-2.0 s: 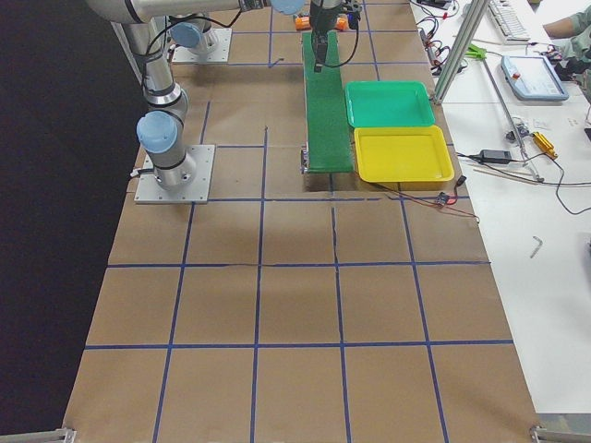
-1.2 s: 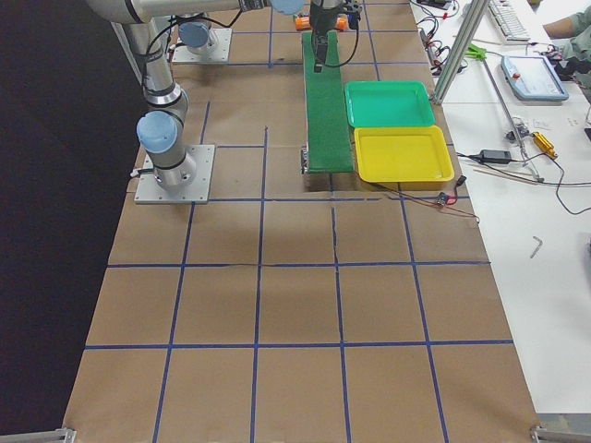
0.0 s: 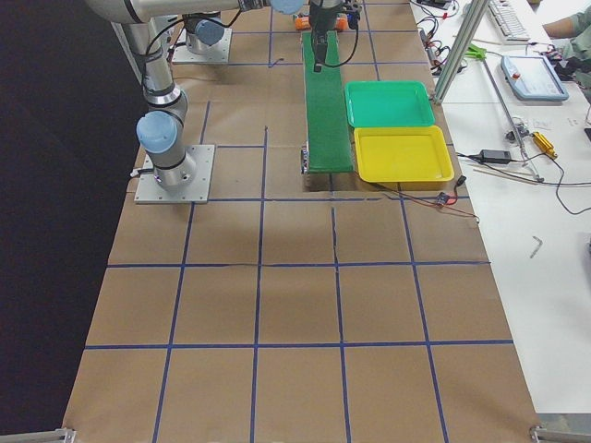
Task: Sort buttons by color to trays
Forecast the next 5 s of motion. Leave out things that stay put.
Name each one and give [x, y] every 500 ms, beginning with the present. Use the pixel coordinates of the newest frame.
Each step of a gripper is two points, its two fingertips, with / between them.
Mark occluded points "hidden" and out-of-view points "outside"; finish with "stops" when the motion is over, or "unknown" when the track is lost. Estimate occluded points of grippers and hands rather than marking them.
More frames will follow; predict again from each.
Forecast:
robot's left gripper: outside/[310, 5] [306, 12]/[307, 22] [303, 20]/[304, 28] [302, 24]/[303, 29] [312, 15]/[312, 20] [322, 15]/[318, 20] [322, 27]/[315, 29] [326, 38]/[316, 38] [323, 42]/[310, 41] [330, 26]/[312, 28] [338, 7]/[326, 15]
robot's right gripper: [316, 53]/[317, 71] [316, 53]/[317, 71] [316, 53]/[317, 71] [316, 53]/[317, 72] [316, 53]/[317, 71] [316, 53]/[317, 71] [316, 53]/[317, 71] [314, 52]/[316, 71] [304, 50]/[316, 67] [290, 49]/[311, 61] [285, 55]/[311, 61]

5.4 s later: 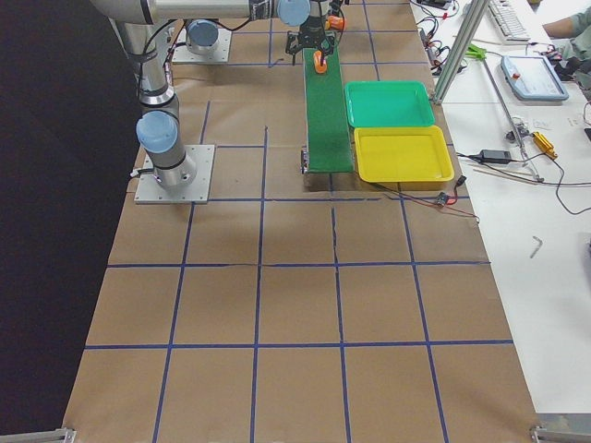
orange cylinder: [319, 62] [320, 69] [321, 76] [321, 85] [322, 93] [323, 102] [324, 111] [324, 119] [325, 125] [325, 133] [326, 144]
orange cylinder: [336, 23] [336, 23] [335, 23] [334, 24] [332, 25] [326, 36] [321, 48] [319, 55] [320, 60] [321, 66] [321, 74]
robot's left gripper: [344, 7]/[335, 17] [340, 18]/[333, 27] [338, 23]/[334, 28] [342, 17]/[335, 21] [333, 29]/[324, 31] [325, 42]/[315, 42] [329, 36]/[310, 38] [328, 16]/[312, 20] [330, 13]/[314, 16] [332, 20]/[317, 24] [329, 25]/[315, 27]
robot's right gripper: [294, 64]/[319, 65] [299, 70]/[325, 69] [300, 67]/[325, 66] [300, 66]/[326, 65] [300, 66]/[325, 66] [300, 66]/[325, 66] [299, 66]/[325, 66] [299, 66]/[325, 66] [300, 67]/[326, 67] [310, 69]/[334, 67] [312, 67]/[337, 65]

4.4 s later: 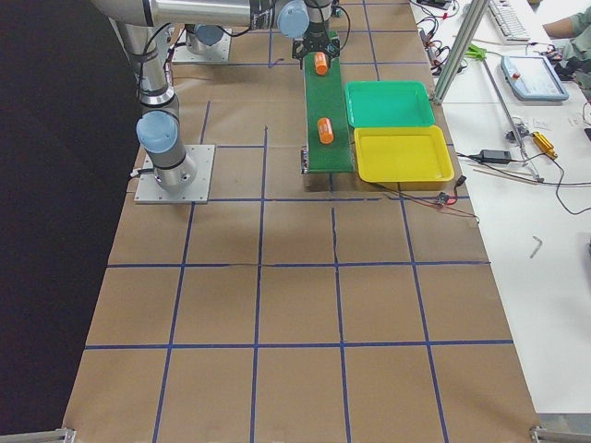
orange cylinder: [325, 130] [326, 141] [327, 152] [329, 165] [331, 183] [333, 201] [334, 208] stops
orange cylinder: [320, 64] [321, 72] [322, 80] [322, 88] [323, 97] [324, 105] [325, 116] [326, 128] [326, 138] [326, 149] [323, 166]
yellow push button: hidden hidden hidden [327, 21] [323, 31] [318, 41] [317, 50] [318, 59] [318, 67] [319, 75] [320, 83]
robot's left gripper: [333, 18]/[317, 22] [330, 24]/[315, 27] [326, 25]/[319, 26] [329, 18]/[321, 19] [327, 31]/[319, 31] [321, 44]/[313, 43] [327, 27]/[309, 28] [318, 9]/[304, 13] [307, 6]/[300, 12] [301, 15]/[298, 21] [301, 17]/[299, 20]
robot's right gripper: [308, 69]/[333, 67] [313, 68]/[337, 66] [306, 63]/[330, 61] [299, 55]/[325, 54] [299, 54]/[324, 54] [297, 57]/[322, 57] [296, 60]/[321, 60] [305, 64]/[329, 64] [308, 65]/[332, 65] [309, 67]/[331, 67] [308, 76]/[330, 76]

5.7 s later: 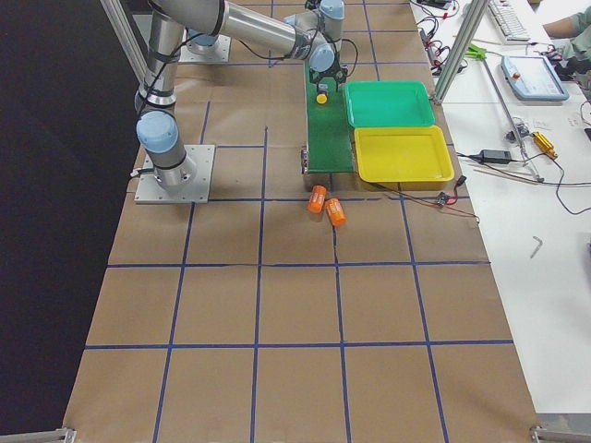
orange cylinder: [317, 198] [307, 197] [298, 195] [292, 194] stops
yellow push button: [321, 94] [325, 98] [328, 102] [338, 109] [363, 123] [380, 136] [379, 145] [379, 151] stops
green push button: hidden hidden hidden hidden hidden [324, 58] [325, 68] [326, 76] [326, 80] [327, 90] [328, 100]
robot's left gripper: [316, 10]/[310, 13] [320, 27]/[311, 28] [325, 40]/[315, 39] [332, 37]/[314, 37] [333, 5]/[317, 11] outside/[314, 6] [329, 4]/[319, 11] [339, 1]/[329, 9] [338, 11]/[329, 17] [335, 16]/[329, 19] [335, 12]/[330, 14]
robot's right gripper: [317, 90]/[335, 90] [322, 102]/[334, 102] [324, 106]/[333, 105] [333, 101]/[343, 99] [361, 117]/[371, 114] [380, 142]/[391, 139] [373, 133]/[397, 129] [348, 96]/[373, 96] [330, 75]/[354, 77] [318, 76]/[340, 77] [316, 97]/[337, 93]

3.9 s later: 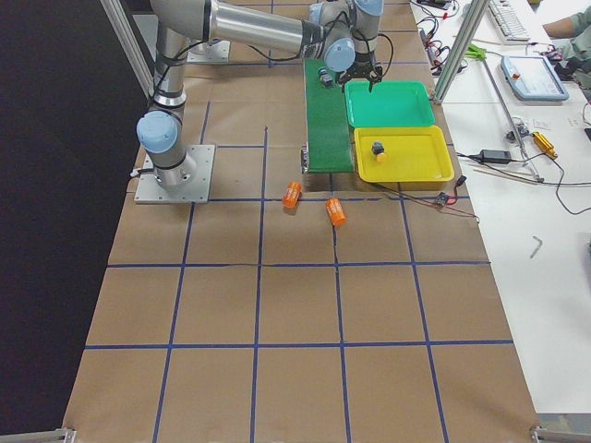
green push button: [326, 78] [327, 87] [327, 97] [331, 106] [339, 111] [348, 117] [353, 112] [358, 107] [363, 102] stops
green push button: hidden hidden hidden hidden hidden hidden hidden hidden [323, 71] [324, 77] [324, 83]
robot's left gripper: [339, 8]/[329, 15] [336, 15]/[329, 19] [335, 13]/[330, 16] [333, 18]/[326, 20] [326, 41]/[317, 40] [327, 42]/[312, 41] [331, 21]/[313, 21] [335, 11]/[317, 8] [339, 5]/[323, 2] [340, 7]/[324, 4] [335, 12]/[322, 9]
robot's right gripper: [334, 80]/[358, 81] [319, 72]/[342, 73] [316, 93]/[337, 89] [320, 105]/[340, 101] [329, 118]/[341, 115] [341, 119]/[349, 117] [358, 105]/[366, 102] [363, 90]/[371, 88] [361, 85]/[376, 80] [338, 73]/[361, 71] [325, 71]/[349, 74]

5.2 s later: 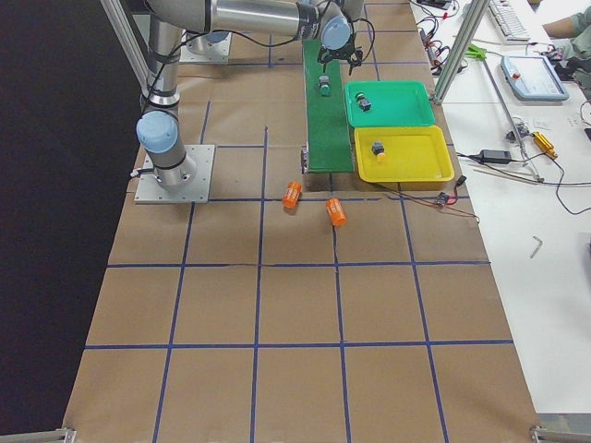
green push button: [324, 86] [325, 94] [325, 101] [336, 107] [348, 112] [365, 108] [381, 100] [382, 102] stops
yellow push button: hidden hidden [331, 4] hidden hidden hidden hidden [325, 66] [325, 71] [326, 79] [327, 87]
robot's left gripper: [332, 11]/[325, 10] [331, 5]/[325, 5] [332, 12]/[325, 12] [328, 32]/[321, 31] [326, 43]/[315, 43] [322, 25]/[306, 30] outside/[298, 7] outside outside stops
robot's right gripper: [321, 73]/[344, 76] [317, 87]/[339, 86] [317, 102]/[339, 100] [326, 115]/[338, 114] [336, 121]/[346, 120] [360, 110]/[371, 108] [380, 99]/[390, 97] [374, 93]/[390, 91] [354, 79]/[378, 77] [318, 81]/[342, 83] [317, 81]/[341, 81]

